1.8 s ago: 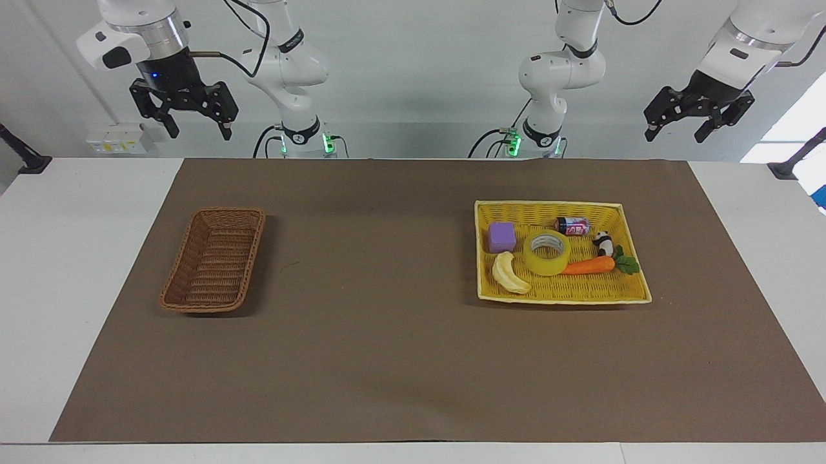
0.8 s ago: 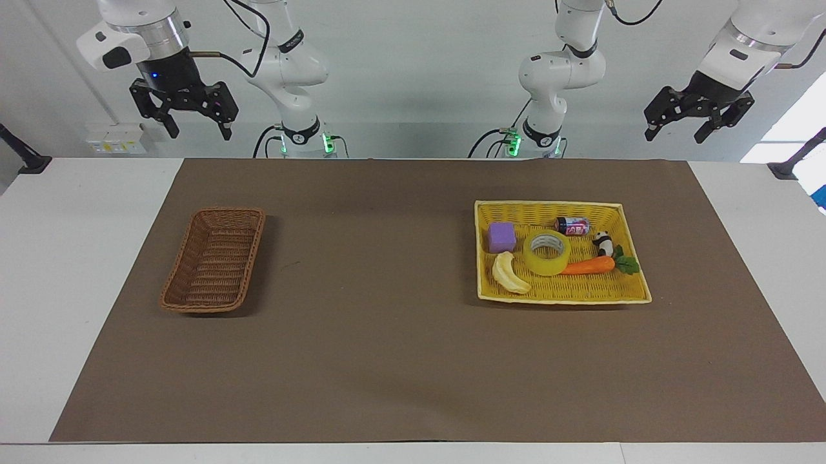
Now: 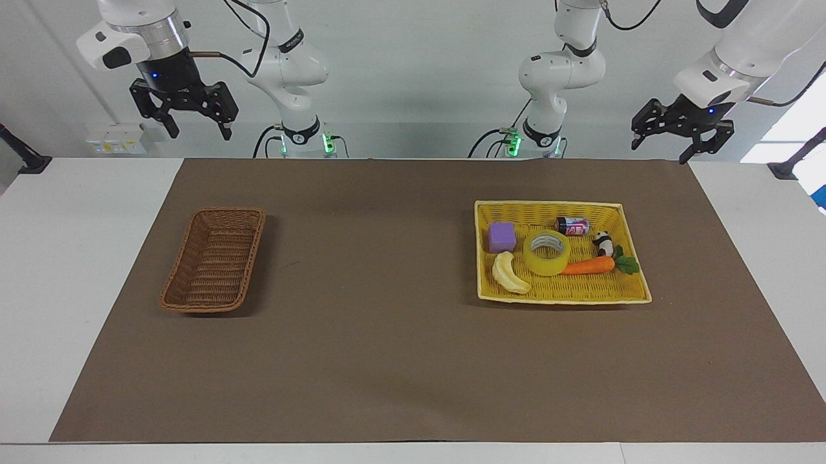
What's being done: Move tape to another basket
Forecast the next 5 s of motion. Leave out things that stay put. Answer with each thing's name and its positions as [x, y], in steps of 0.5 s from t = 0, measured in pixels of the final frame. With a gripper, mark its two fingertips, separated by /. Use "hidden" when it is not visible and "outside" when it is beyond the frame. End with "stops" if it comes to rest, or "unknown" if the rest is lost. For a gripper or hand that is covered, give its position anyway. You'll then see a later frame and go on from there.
yellow tape roll: [546, 253] [546, 253] [546, 253] [546, 253] [545, 253] [545, 252] [535, 241] [516, 223] [443, 201] [397, 179] [374, 175]
robot's left gripper: [638, 146]/[683, 158] [615, 180]/[655, 195] [587, 208]/[624, 221] [557, 239]/[593, 250] [549, 256]/[573, 263] [557, 260]/[566, 262] [565, 249]/[574, 251] [530, 228]/[539, 229] [455, 205]/[464, 206] [406, 186]/[414, 188] [384, 180]/[393, 182]
robot's right gripper: [177, 134]/[226, 136] [177, 134]/[226, 136] [177, 134]/[226, 136] [177, 134]/[226, 136] [177, 134]/[226, 136] [177, 134]/[226, 136] [179, 134]/[228, 136] [193, 138]/[240, 137] [265, 159]/[308, 149] [309, 188]/[346, 176] [329, 191]/[364, 174]

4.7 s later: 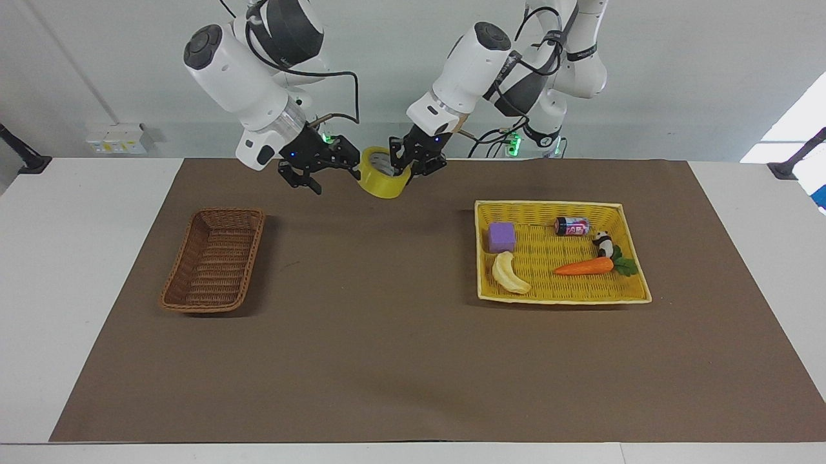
yellow tape roll: [383, 173] [369, 177] [363, 178] [358, 177] [341, 179] [283, 196] [232, 229] [219, 248] [217, 256] [217, 260] [213, 266]
robot's left gripper: [395, 180]/[403, 183] [381, 182]/[389, 184] [374, 185]/[383, 187] [369, 184]/[381, 188] [363, 171]/[396, 180] [401, 171]/[434, 175] [497, 206]/[530, 204] [588, 208]/[626, 212] [630, 185]/[675, 187] [639, 182]/[687, 184] [639, 176]/[686, 177]
robot's right gripper: [321, 190]/[357, 177] [333, 189]/[366, 170] [330, 187]/[361, 166] [343, 182]/[355, 174] [336, 186]/[338, 184] [269, 206]/[271, 205] [214, 237]/[215, 237] [207, 255]/[209, 254] [210, 259]/[213, 259] [200, 260]/[219, 257] [178, 264]/[207, 258]

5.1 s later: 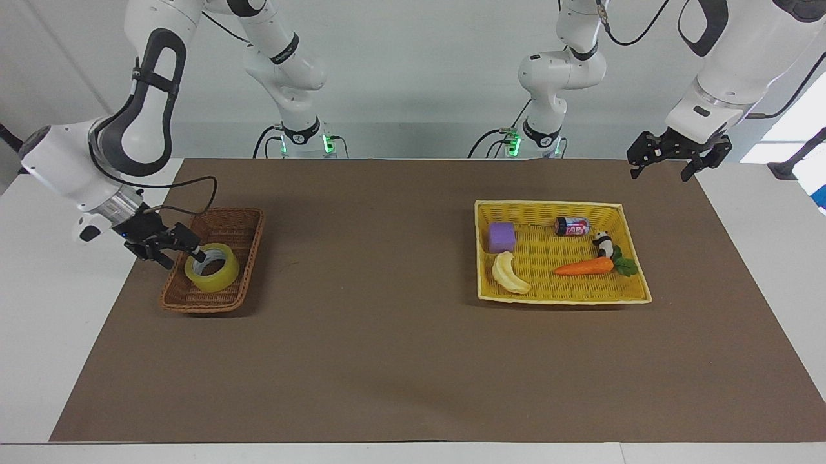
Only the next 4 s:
robot's left gripper: [638, 175]/[685, 177] [643, 175]/[690, 176] [652, 156]/[701, 156] stops
robot's right gripper: [173, 266]/[203, 259] [163, 257]/[202, 251] [172, 192]/[216, 193] [146, 148]/[194, 153] [205, 129]/[250, 137] [164, 124]/[212, 130] [168, 128]/[215, 134] [172, 125]/[219, 129] [175, 125]/[223, 129]

